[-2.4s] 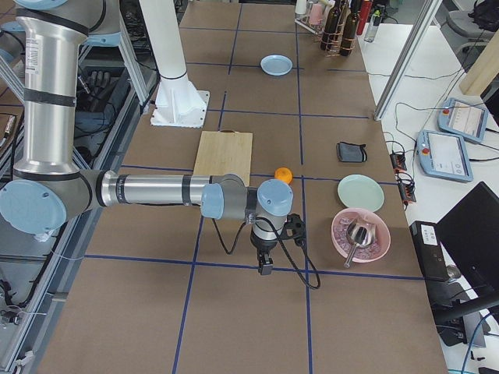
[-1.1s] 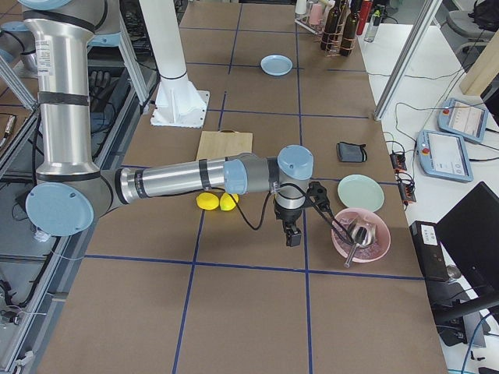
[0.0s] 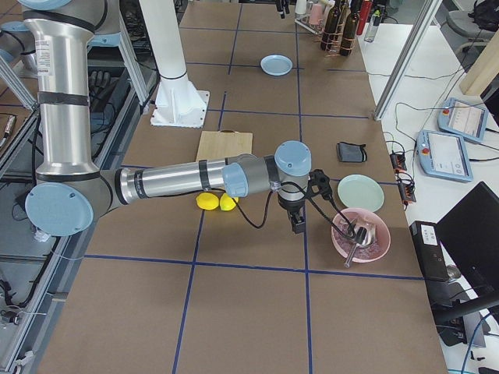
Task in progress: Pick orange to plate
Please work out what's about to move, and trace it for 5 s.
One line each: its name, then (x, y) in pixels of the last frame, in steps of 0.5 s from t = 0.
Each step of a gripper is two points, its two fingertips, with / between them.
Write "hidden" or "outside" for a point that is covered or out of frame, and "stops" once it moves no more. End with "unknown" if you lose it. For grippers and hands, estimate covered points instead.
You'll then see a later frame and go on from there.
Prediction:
light blue plate: (276, 65) (276, 65) (276, 66) (277, 67) (278, 67) (280, 78) (284, 96) (285, 107) (282, 112) stops
robot's left gripper: (287, 15)/(283, 19) (280, 39)/(280, 45) (277, 51)/(277, 58) (277, 56)/(277, 61) (278, 59)/(278, 59) (286, 65)/(286, 65) (288, 82)/(288, 82) (281, 99)/(281, 99) (281, 95)/(281, 100) (288, 64)/(285, 72) (298, 26)/(292, 35)

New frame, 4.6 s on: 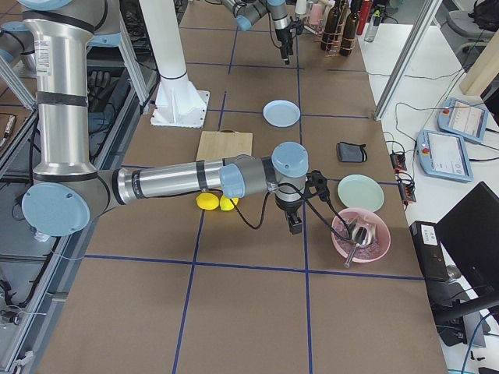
robot's left gripper: (291, 56)/(287, 64) (298, 19)/(292, 28) (287, 3)/(285, 10) outside/(275, 1) outside stops
robot's right gripper: (284, 205)/(293, 229) (286, 197)/(296, 220) (286, 186)/(298, 208) (285, 185)/(297, 207) (286, 177)/(297, 198) (284, 165)/(292, 184) (278, 164)/(284, 181) (276, 167)/(283, 183) stops

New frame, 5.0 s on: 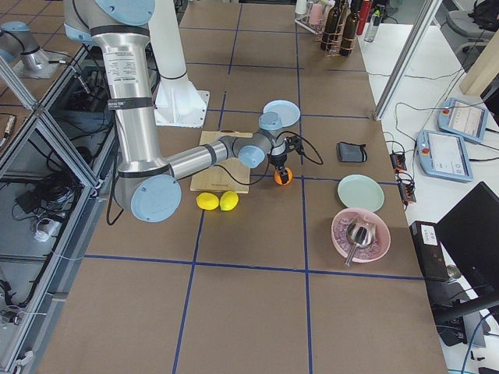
orange: (283, 176) (290, 152) (291, 121) (289, 112) (285, 111) (281, 111) hidden hidden hidden hidden hidden
robot's right gripper: (278, 170)/(285, 183) (286, 151)/(291, 162) (289, 114)/(292, 123) (281, 106)/(283, 113) (279, 106)/(281, 115) (287, 100)/(290, 110) (300, 109)/(309, 122) (306, 148)/(321, 165) (284, 197)/(295, 220) (256, 229)/(261, 255) (244, 240)/(248, 267)

